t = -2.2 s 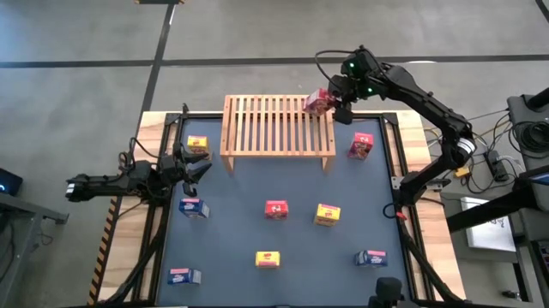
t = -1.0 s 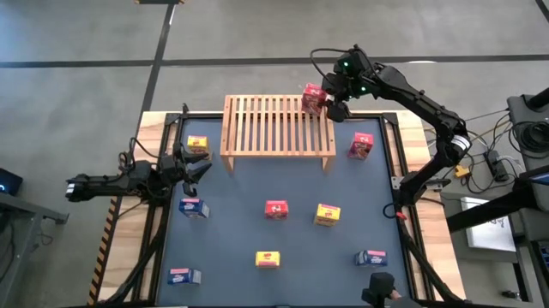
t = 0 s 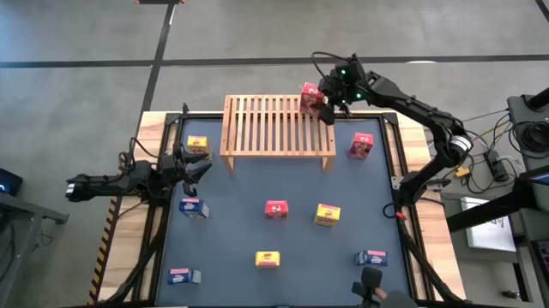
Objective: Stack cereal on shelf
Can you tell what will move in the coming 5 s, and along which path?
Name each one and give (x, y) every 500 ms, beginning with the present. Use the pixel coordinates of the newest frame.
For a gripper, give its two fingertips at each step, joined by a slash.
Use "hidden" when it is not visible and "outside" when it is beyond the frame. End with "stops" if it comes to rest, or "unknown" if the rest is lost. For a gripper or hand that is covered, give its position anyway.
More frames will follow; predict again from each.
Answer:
robot's right gripper: (311, 105)/(314, 96) (316, 101)/(319, 91) (318, 101)/(320, 94) (321, 100)/(323, 93) (325, 100)/(325, 93) (323, 100)/(324, 93) (321, 100)/(322, 91) (328, 98)/(330, 89) (341, 101)/(342, 91) (354, 123)/(354, 112) (349, 142)/(348, 131)

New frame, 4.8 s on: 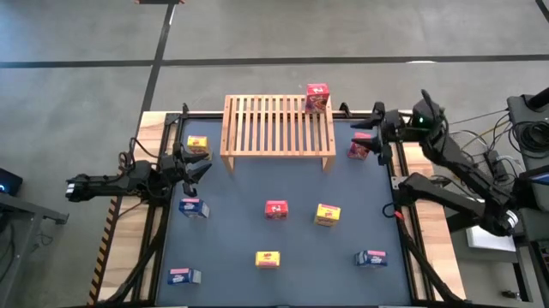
robot's left gripper: (209, 155)/(211, 164) (209, 155)/(211, 164) (209, 155)/(211, 164) (208, 155)/(211, 163) (215, 154)/(218, 162) (253, 170)/(253, 180) (267, 186)/(265, 196) (266, 183)/(265, 193) (269, 182)/(268, 197) stops
robot's right gripper: (352, 139)/(351, 127) (346, 149)/(344, 138) (341, 159)/(338, 148) (332, 176)/(327, 165) (320, 174)/(317, 162) stops

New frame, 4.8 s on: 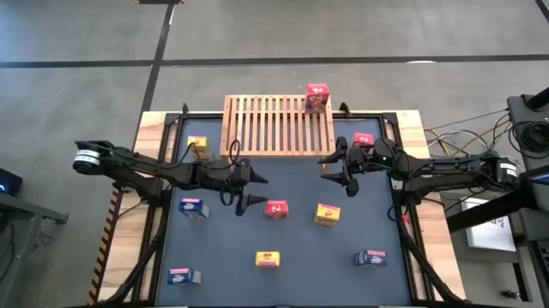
robot's left gripper: (268, 182)/(268, 198) (268, 181)/(268, 197) (268, 182)/(268, 198) (268, 182)/(268, 200) (273, 187)/(272, 206) (277, 196)/(276, 215) (271, 198)/(271, 216) (271, 199)/(271, 216) (272, 199)/(272, 216) (272, 203)/(272, 212) (279, 197)/(279, 206)

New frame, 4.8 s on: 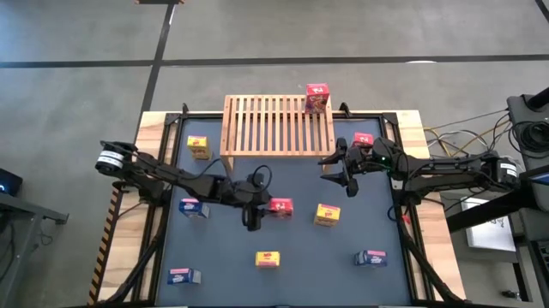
red cereal box: (280, 208) (283, 194) (285, 178) (290, 159) (294, 137) (309, 122) (315, 120) stops
robot's left gripper: (277, 201)/(277, 210) (279, 189)/(279, 199) (279, 171)/(279, 181) (284, 152)/(285, 161) (286, 128)/(287, 138) (303, 113)/(303, 122) (310, 112)/(310, 120) (308, 113)/(308, 121) (307, 112)/(308, 125) (299, 108)/(299, 122) (287, 121)/(287, 133)
robot's right gripper: (320, 175)/(317, 164) (331, 174)/(328, 163) stops

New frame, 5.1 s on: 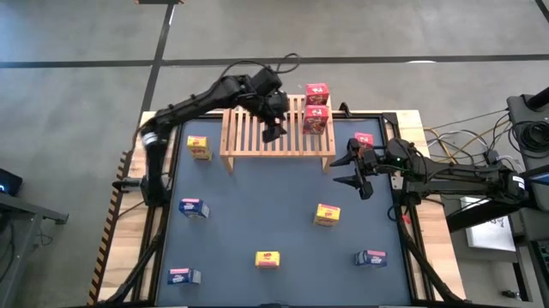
red cereal box: (361, 145) (361, 145) (361, 145) (361, 145) (361, 145) (361, 145) (361, 145) (362, 142) (366, 137) (363, 130) (356, 134)
robot's left gripper: (283, 121)/(283, 133) (265, 141)/(266, 154) (254, 160)/(254, 174) (261, 159)/(260, 174) (274, 160)/(273, 175) (248, 158)/(247, 172) stops
robot's right gripper: (333, 178)/(330, 166) (329, 168)/(329, 157) (345, 149)/(349, 138) (354, 158)/(359, 149) (360, 148)/(366, 138) (360, 141)/(367, 128) (357, 143)/(364, 131) (360, 141)/(364, 134) (367, 137)/(371, 132) (366, 129)/(369, 123) (360, 133)/(363, 127)

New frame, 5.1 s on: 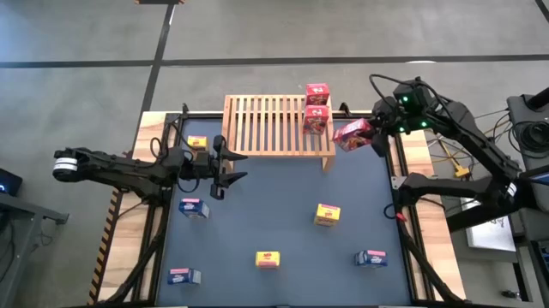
red cereal box: (354, 135) (343, 139) (334, 140) (326, 139) (318, 138) stops
robot's right gripper: (358, 135)/(360, 128) (347, 137)/(348, 131) (340, 141)/(341, 135) (328, 141)/(328, 134) (321, 138)/(321, 130) (319, 138)/(319, 130) (320, 137)/(319, 129) (320, 131)/(321, 124) (320, 133)/(320, 126) stops

